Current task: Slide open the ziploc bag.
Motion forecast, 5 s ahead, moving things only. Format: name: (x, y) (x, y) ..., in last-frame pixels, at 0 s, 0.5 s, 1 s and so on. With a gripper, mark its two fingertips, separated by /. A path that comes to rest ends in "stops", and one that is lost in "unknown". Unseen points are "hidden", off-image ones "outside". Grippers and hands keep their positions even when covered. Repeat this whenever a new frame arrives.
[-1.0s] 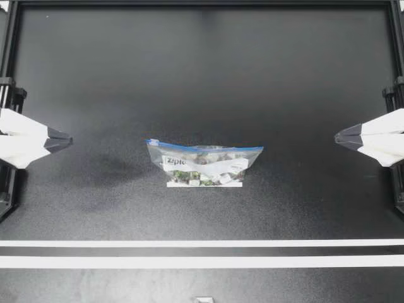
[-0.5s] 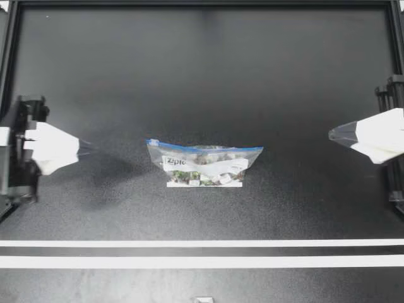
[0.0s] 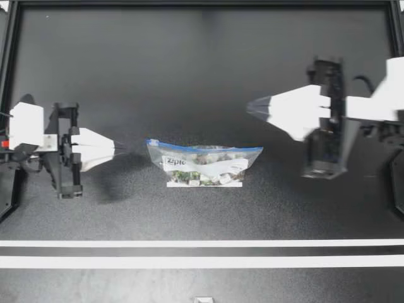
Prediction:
left robot gripper: (128, 148)/(128, 150) (145, 134)/(146, 156) (151, 138)/(152, 148) (153, 141)/(153, 147) (152, 144)/(152, 148) (153, 147)/(153, 150) (154, 149)/(154, 152) (151, 150)/(151, 153) (149, 147)/(150, 155) (148, 142)/(149, 158) (148, 138)/(149, 160)
right robot gripper: (247, 105)/(247, 109) (173, 100)/(173, 114) (155, 114)/(153, 129) (152, 125)/(151, 140) (153, 135)/(153, 150) (156, 144)/(156, 150) (184, 147)/(184, 150) (231, 150)/(231, 153) (245, 149)/(245, 155) (250, 147)/(250, 158) (254, 146)/(254, 160)

